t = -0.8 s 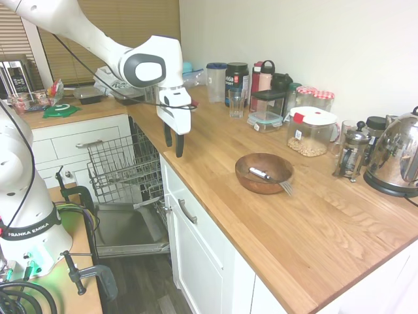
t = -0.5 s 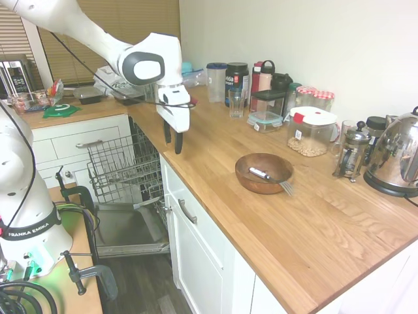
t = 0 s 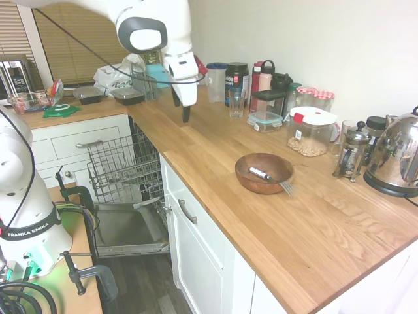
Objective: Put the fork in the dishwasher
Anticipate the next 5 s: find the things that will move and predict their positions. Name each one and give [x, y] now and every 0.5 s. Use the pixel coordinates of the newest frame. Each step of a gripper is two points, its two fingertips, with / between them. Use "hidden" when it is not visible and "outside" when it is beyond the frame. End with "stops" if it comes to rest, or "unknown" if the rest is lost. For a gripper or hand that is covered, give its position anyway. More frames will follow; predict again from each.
metal fork with white handle: [270, 179] [270, 179] [270, 179] [270, 179] [270, 179] [278, 177] [282, 172] [287, 160] [236, 120] [156, 104] [123, 119]
gripper: [186, 122]/[179, 108] [236, 134]/[234, 116] [261, 158]/[264, 139] [262, 174]/[269, 157] [261, 181]/[268, 165] [262, 179]/[266, 170] [264, 177]/[266, 173] [268, 165]/[270, 161] [232, 127]/[232, 127] [145, 114]/[145, 114] [109, 127]/[109, 127]

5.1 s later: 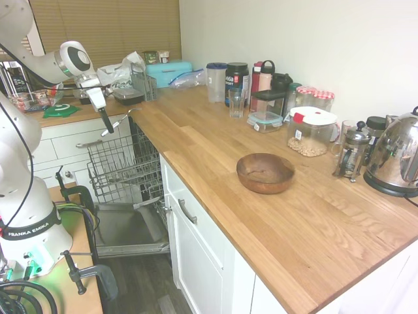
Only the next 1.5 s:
metal fork with white handle: [120, 122] [111, 136] [103, 150] [112, 147]
gripper: [111, 130]/[111, 130] [97, 145]/[97, 145] [93, 159]/[93, 159] [109, 157]/[109, 157]

